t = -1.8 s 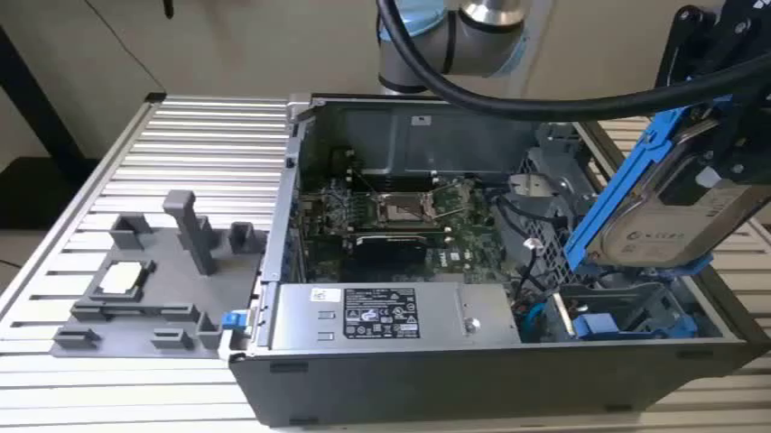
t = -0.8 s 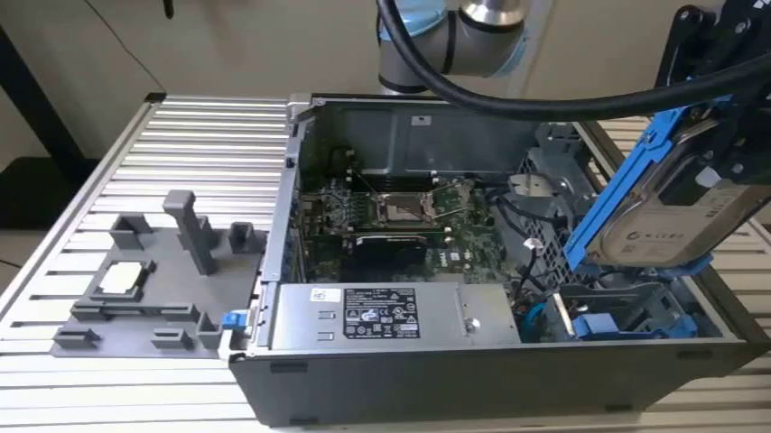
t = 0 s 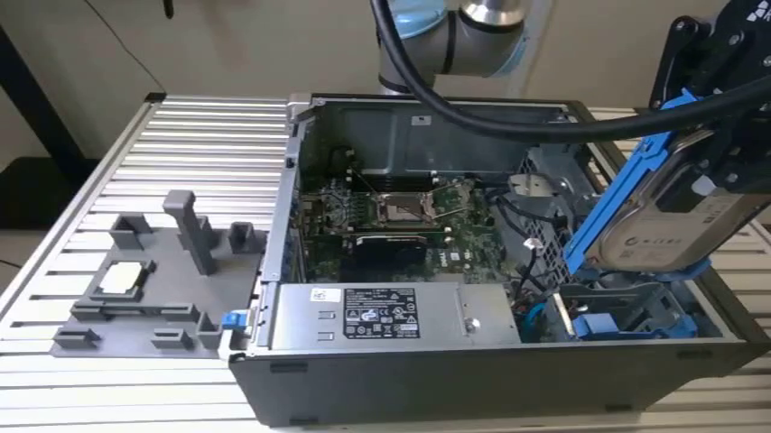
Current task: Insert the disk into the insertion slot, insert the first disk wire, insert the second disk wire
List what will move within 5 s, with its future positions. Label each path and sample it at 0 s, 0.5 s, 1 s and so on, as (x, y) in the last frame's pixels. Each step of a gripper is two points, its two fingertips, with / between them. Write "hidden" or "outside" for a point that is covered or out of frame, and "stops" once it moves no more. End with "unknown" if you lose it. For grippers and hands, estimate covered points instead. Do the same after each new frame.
hard disk in blue caddy: (684, 195) (683, 198) (683, 201) (682, 204) (682, 207) (682, 212) (680, 216) (677, 223) (673, 228) (670, 233) (666, 238)
gripper: (652, 186)/(670, 208) (649, 192)/(667, 215) (649, 193)/(666, 216) (648, 196)/(666, 219) (650, 200)/(667, 222) (652, 203)/(669, 226) (652, 207)/(669, 229) (649, 212)/(665, 234) (644, 217)/(660, 239) (641, 223)/(657, 245) (640, 227)/(656, 248)

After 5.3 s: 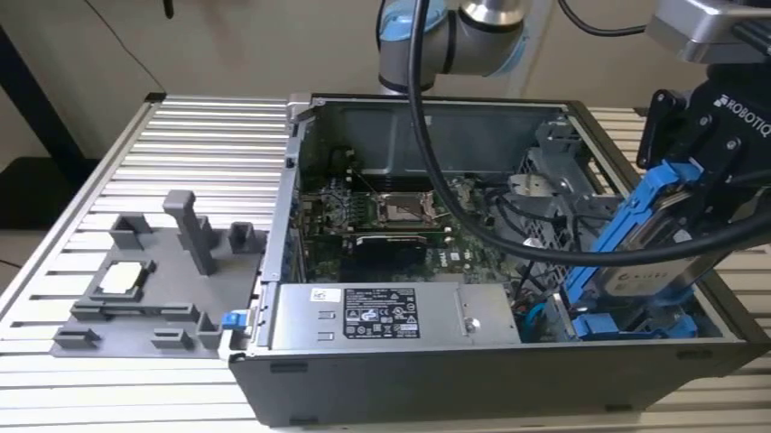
hard disk in blue caddy: (665, 241) (663, 244) (661, 247) (658, 250) (655, 253) (653, 256) (650, 261) (645, 266) (641, 271) (637, 278) (627, 290)
gripper: (640, 228)/(656, 250) (640, 231)/(656, 253) (639, 233)/(655, 255) (636, 237)/(652, 259) (634, 241)/(649, 263) (633, 244)/(647, 266) (629, 250)/(644, 271) (626, 256)/(640, 277) (622, 262)/(635, 283) (618, 267)/(631, 288) (617, 268)/(630, 289)

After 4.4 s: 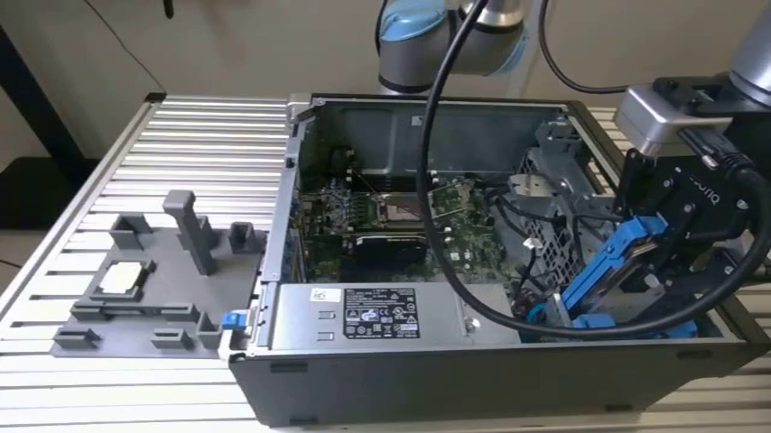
hard disk in blue caddy: (638, 275) (629, 288) (620, 300) (610, 313) stops
gripper: (618, 266)/(632, 287) (617, 268)/(630, 289) (616, 267)/(630, 290) (616, 263)/(634, 292) (627, 248)/(647, 277) (635, 237)/(656, 266) (645, 231)/(666, 260) (658, 227)/(679, 256) (655, 221)/(677, 248) (647, 216)/(668, 243) (643, 216)/(664, 242)

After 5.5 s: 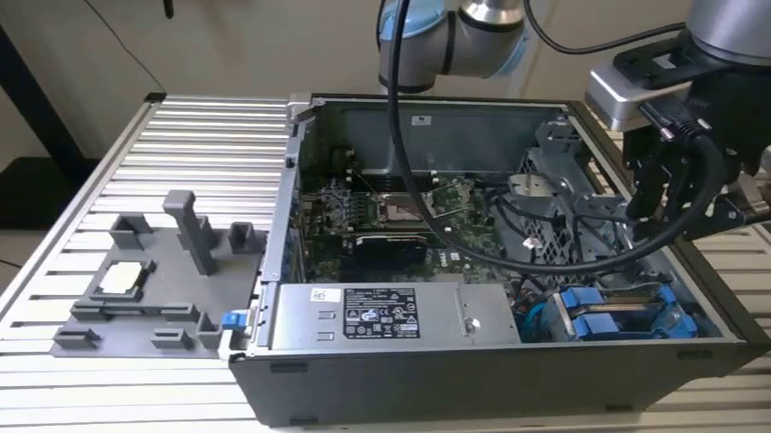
gripper: (637, 215)/(658, 241) (634, 215)/(654, 241) (634, 215)/(654, 241) (639, 223)/(648, 233) (641, 224)/(646, 232) (640, 225)/(646, 232) (638, 226)/(644, 234) stops

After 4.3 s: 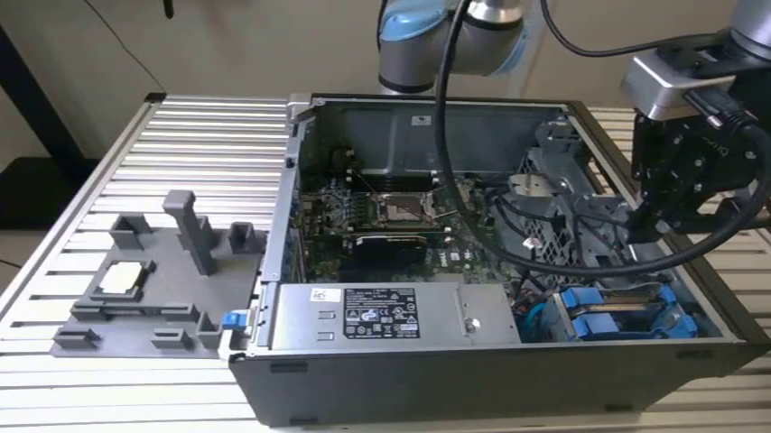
gripper: (638, 228)/(643, 236) (640, 230)/(645, 238) (640, 234)/(646, 242) (641, 239)/(646, 247) (641, 244)/(646, 253) (640, 248)/(646, 256) (642, 250)/(647, 258) (646, 254)/(651, 262) (647, 258)/(653, 266) (646, 262)/(651, 270) (646, 264)/(650, 273)

